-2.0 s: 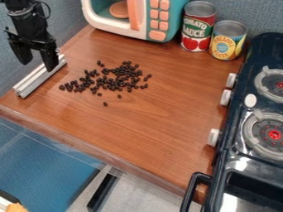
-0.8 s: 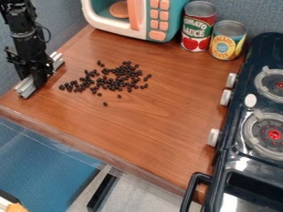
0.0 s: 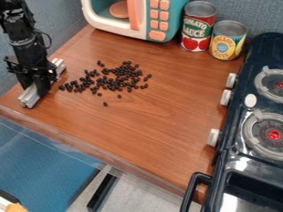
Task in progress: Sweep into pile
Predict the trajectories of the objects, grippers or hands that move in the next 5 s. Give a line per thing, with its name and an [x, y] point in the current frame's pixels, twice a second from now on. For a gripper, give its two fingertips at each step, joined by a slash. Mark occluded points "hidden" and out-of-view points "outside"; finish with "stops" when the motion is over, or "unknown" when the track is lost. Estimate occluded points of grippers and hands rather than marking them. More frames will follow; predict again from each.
silver metal bar: [42, 83] [48, 83] [63, 83] [77, 82] [97, 82] [114, 84] [128, 86] [105, 68] [83, 51] [72, 48] [69, 55]
black beans: [109, 80] [110, 80] [113, 80] [115, 80] [122, 80] [133, 83] [143, 85] [147, 86] [151, 86] stops
black robot gripper: [29, 91]/[43, 95] [36, 93]/[50, 96] [52, 93]/[67, 96] [68, 94]/[83, 96] [88, 95]/[103, 97] [106, 98]/[121, 100] [118, 100]/[134, 102] [94, 79]/[110, 81] [70, 58]/[86, 61] [58, 54]/[73, 58] [55, 62]/[68, 66]

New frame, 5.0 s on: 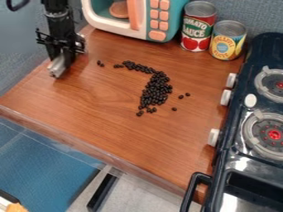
silver metal bar: [69, 55] [80, 61] [94, 66] [113, 73] [133, 80] [144, 80] [136, 51] [116, 51] [112, 60] [138, 68] [143, 72]
black beans: [152, 86] [152, 86] [153, 86] [155, 87] [158, 88] [162, 90] stops
black robot gripper: [55, 62]/[68, 66] [66, 68]/[80, 72] [80, 73]/[93, 78] [99, 80]/[113, 86] [118, 87]/[132, 93] [128, 88]/[142, 94] [120, 61]/[134, 66] [102, 59]/[115, 64] [99, 67]/[111, 72] [123, 74]/[137, 80] [128, 79]/[141, 85]

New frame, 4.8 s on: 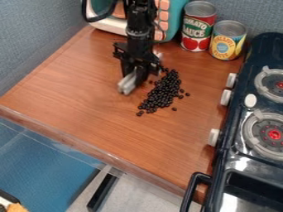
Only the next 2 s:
silver metal bar: [141, 71] [146, 74] [134, 54] [101, 54] [82, 58]
black robot gripper: [126, 78]/[139, 85] [130, 80]/[143, 87] [119, 61]/[132, 67] [86, 61]/[100, 66] [67, 65]/[82, 69]

